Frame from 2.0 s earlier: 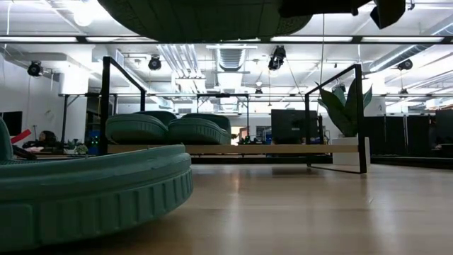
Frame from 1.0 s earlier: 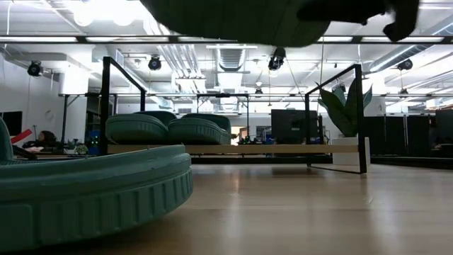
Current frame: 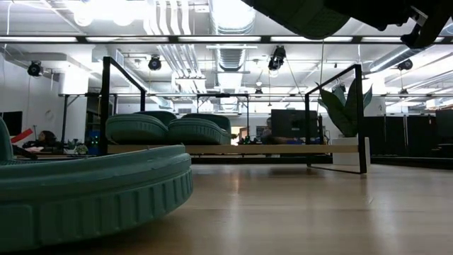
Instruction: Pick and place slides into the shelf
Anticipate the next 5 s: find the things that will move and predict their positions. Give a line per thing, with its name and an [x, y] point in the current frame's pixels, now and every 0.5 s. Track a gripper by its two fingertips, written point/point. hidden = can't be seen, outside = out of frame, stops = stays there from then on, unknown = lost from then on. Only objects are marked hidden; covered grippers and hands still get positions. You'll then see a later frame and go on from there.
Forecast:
green slide sandal: [285, 0] [282, 0] [280, 0] [269, 2] [257, 12] [245, 23] [241, 26] [244, 27] [244, 29] [245, 33] [245, 46]
robot's left gripper: outside outside outside outside outside [218, 7]/[219, 9] [227, 7]/[227, 9] [228, 7]/[229, 9] [229, 7]/[229, 8] [228, 5]/[229, 9] outside
robot's right gripper: [324, 1]/outside [325, 5]/[322, 2] [325, 4]/[322, 1] [319, 11]/[314, 6] [316, 6]/outside outside outside [250, 8]/outside [245, 17]/[243, 3] [244, 15]/[243, 12] [249, 21]/[248, 18]

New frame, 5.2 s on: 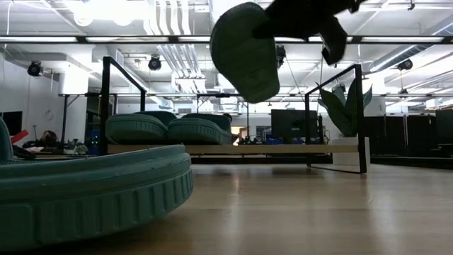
green slide sandal: [245, 52] [263, 46] [268, 62] [256, 85] [251, 96] [251, 98] [252, 104] [254, 108] [255, 112] [260, 127] [260, 127]
robot's right gripper: [253, 31]/[252, 28] [279, 22]/[277, 19] [287, 39]/[285, 36] [272, 66]/[271, 63] [267, 79]/[265, 77] [271, 80]/[262, 74] [273, 81]/[263, 80] [277, 89]/[268, 93] [280, 94]/[272, 102] [275, 81]/[263, 93] [266, 76]/[257, 70]

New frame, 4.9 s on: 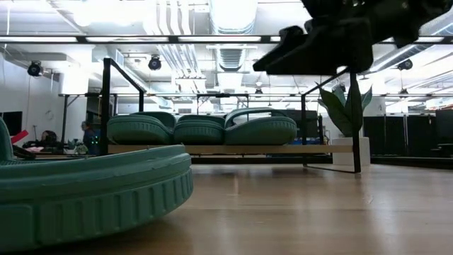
robot's right gripper: [266, 70]/[254, 68] [271, 109]/[264, 96] [259, 115]/[256, 99] [262, 113]/[261, 109] [258, 107]/[258, 107] [259, 103]/[259, 103] [260, 106]/[259, 101] [253, 97]/[252, 86] [264, 47]/[264, 40] [284, 36]/[285, 33] [285, 35]/[285, 33]

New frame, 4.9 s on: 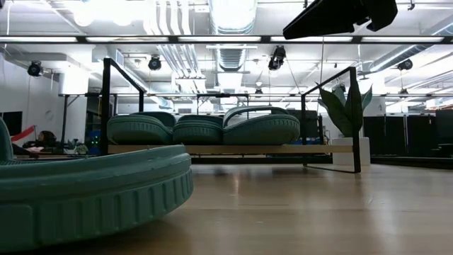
green slide sandal: [46, 190] [46, 190] [46, 190] [46, 188] [53, 195] [65, 189] [67, 149] [114, 37] [155, 13] [185, 11] [197, 11]
robot's right gripper: [285, 35]/[285, 33] [285, 35]/[285, 33] [285, 35]/[285, 33] [286, 36]/[285, 33] [286, 36]/[285, 34] [286, 36]/[285, 34] [286, 36]/[285, 34] [296, 0]/outside outside outside outside

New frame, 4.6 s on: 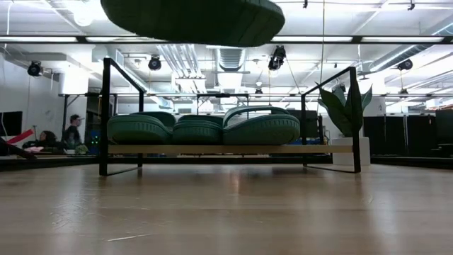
green slide sandal: [193, 8] [199, 12] [206, 16] [212, 19] [229, 21] [246, 23] [272, 19] [298, 0] [296, 2] [292, 4] [289, 3]
robot's right gripper: outside outside outside outside outside [239, 0]/[239, 0] outside outside outside outside outside

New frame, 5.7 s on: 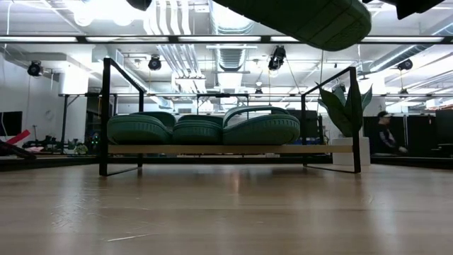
green slide sandal: [287, 0] [269, 0] [257, 6] [274, 32] [280, 42] [286, 52] [287, 52] [291, 49] [295, 48] stops
robot's left gripper: outside outside outside [261, 22]/[262, 23] [268, 29]/[270, 30] [278, 48]/[280, 50] [279, 48]/[280, 50] [280, 47]/[281, 49] [286, 41]/[287, 42] stops
robot's right gripper: outside outside outside outside outside outside [341, 7]/[335, 4] [343, 27]/[326, 12] [323, 37]/[312, 19] [317, 37]/[312, 29] [315, 35]/[313, 33]

